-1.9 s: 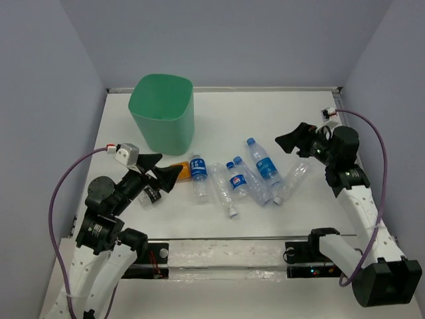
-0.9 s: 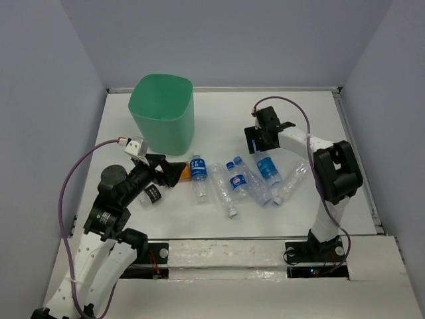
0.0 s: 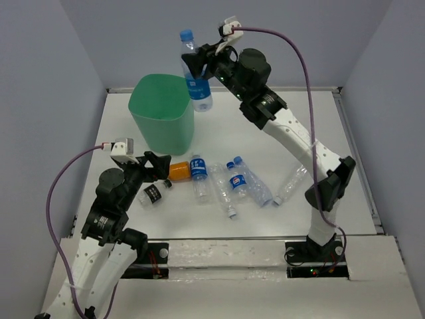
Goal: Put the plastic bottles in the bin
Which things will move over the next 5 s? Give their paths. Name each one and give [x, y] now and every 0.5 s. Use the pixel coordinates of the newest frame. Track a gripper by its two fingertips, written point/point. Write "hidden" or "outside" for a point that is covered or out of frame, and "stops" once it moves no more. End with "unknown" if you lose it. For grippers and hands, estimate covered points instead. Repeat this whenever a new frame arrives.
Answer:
large bottle with blue label and blue cap: [196, 72] [174, 94] [162, 110] [163, 115] [163, 115] [163, 115] [163, 115] [163, 115] [163, 115] [163, 115] hidden
bottle with blue label and white cap: [199, 177] [199, 177] [199, 177] [199, 177] [199, 176] [199, 176] [198, 171] [170, 93] [154, 75] [151, 89] [165, 111]
clear bottle with white cap: [293, 181] [293, 181] [293, 181] [293, 181] [293, 181] [294, 181] [296, 172] [294, 160] [281, 161] [264, 150] [222, 121]
robot's left gripper: [147, 156]/[169, 156] [165, 168]/[183, 165] [183, 179]/[201, 174] [185, 182]/[203, 177] [187, 180]/[206, 175] [192, 179]/[206, 176] [194, 176]/[205, 174] [181, 110]/[194, 107] [147, 75]/[160, 69] [139, 95]/[159, 88] [130, 87]/[153, 77]
robot's right gripper: [186, 54]/[198, 49] [153, 71]/[162, 66] [177, 94]/[194, 84] [260, 154]/[278, 156] [293, 161]/[312, 173] [299, 164]/[316, 178] [303, 155]/[314, 165] [300, 141]/[311, 148] [280, 142]/[291, 146] [262, 133]/[273, 134] [213, 102]/[225, 99]

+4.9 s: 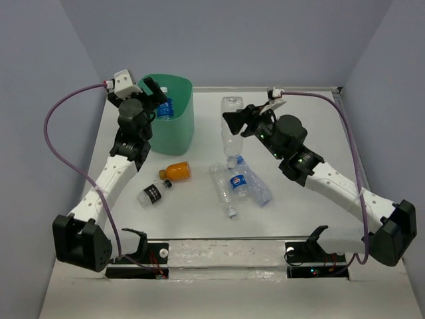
clear bottle with white cap: [232, 130] [187, 85] [161, 79] [157, 98] [155, 106] stops
clear bottle with white cap: [222, 189] [222, 189] [222, 189] [222, 189] [222, 189] [222, 189] [223, 189] [222, 184] [216, 172] [189, 131] [152, 82]
unlabelled bottle with blue cap: [254, 181] [254, 181] [254, 181] [254, 181] [254, 181] [255, 181] [257, 180] [259, 175] [259, 169] [258, 164] [249, 155]
robot's left gripper: [132, 91]/[155, 82] [121, 119]/[145, 113] [123, 146]/[146, 139] [117, 148]/[140, 139] [157, 157]/[177, 155] [199, 179]/[218, 179] [204, 179]/[223, 179] [209, 177]/[228, 176] [209, 174]/[223, 173] [180, 109]/[197, 107] [134, 74]/[151, 67]
robot's right gripper: [225, 112]/[237, 109] [175, 68]/[188, 62] [145, 76]/[164, 65] [167, 99]/[179, 84] [227, 168]/[245, 161] [247, 170]/[262, 167] [251, 170]/[255, 169] [252, 165]/[256, 164] [253, 163]/[258, 162] [253, 152]/[258, 152] [247, 151]/[252, 150]

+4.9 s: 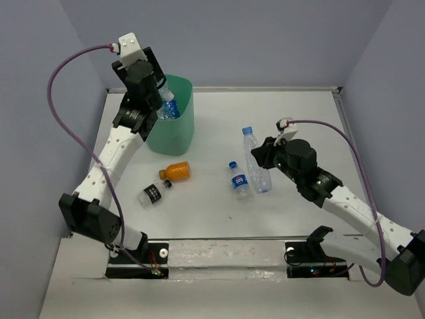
clear bottle with white cap: [154, 78] [147, 95] [142, 104] stops
unlabelled bottle with blue cap: [256, 161] [222, 131] [185, 99] [162, 85] [176, 113] stops
small Pepsi bottle: [240, 181] [240, 181] [240, 181] [240, 181] [240, 181] [241, 181] [234, 169] [201, 121] [167, 85] [172, 100] [173, 100]
robot's left gripper: [129, 68]/[148, 59] [132, 82]/[157, 73] [111, 100]/[136, 90] [118, 121]/[143, 113] [117, 121]/[142, 113] [136, 122]/[160, 120] [138, 134]/[162, 134] [137, 135]/[160, 135] [136, 135]/[160, 135] [130, 136]/[154, 134] [124, 136]/[148, 132]
robot's right gripper: [251, 150]/[255, 149] [225, 135]/[229, 134] [180, 81]/[184, 79] [149, 81]/[161, 73] [176, 95]/[191, 84] [224, 161]/[242, 153] [232, 176]/[244, 170] [185, 98]/[199, 91] [153, 85]/[166, 76] [169, 100]/[181, 86] [180, 176]/[186, 157]

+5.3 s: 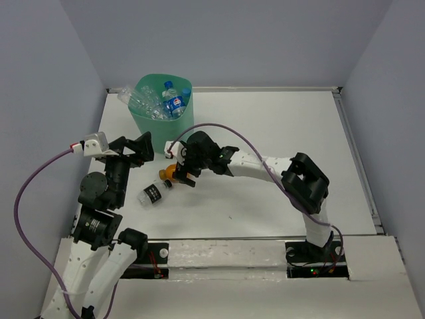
small orange bottle: [176, 171] [177, 173] [181, 156] [170, 115] [164, 92] [175, 98] [179, 101] [179, 101] [179, 101] [180, 101] [175, 100]
small bottle with black label: [154, 193] [154, 193] [154, 193] [154, 193] [154, 193] [154, 193] [154, 193] [155, 192] [161, 184] [161, 123] [159, 82]
robot's left gripper: [124, 136]/[148, 131] [126, 136]/[150, 132] [124, 136]/[148, 132] [123, 136]/[147, 132] [120, 137]/[144, 132] [117, 138]/[141, 132] [108, 136]/[132, 128] [108, 136]/[132, 127] [113, 137]/[136, 129] [108, 139]/[131, 131] [110, 140]/[134, 132]
robot's right gripper: [178, 182]/[182, 162] [180, 182]/[182, 165] [188, 171]/[193, 155] [166, 113]/[178, 97] [164, 100]/[182, 84] [166, 121]/[178, 100] [165, 194]/[164, 173] [151, 208]/[147, 187] [155, 204]/[155, 191] [150, 136]/[157, 121] [145, 73]/[157, 64]

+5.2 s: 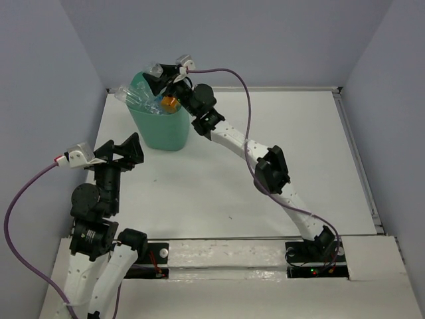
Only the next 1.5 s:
clear bottle with white cap: [139, 102] [142, 105] [145, 108] [149, 111]
small bottle with black label: [159, 75] [160, 84] [160, 92] [161, 100]
robot's right gripper: [142, 74]/[154, 65] [140, 76]/[151, 68] [141, 84]/[157, 75] [139, 82]/[156, 70]

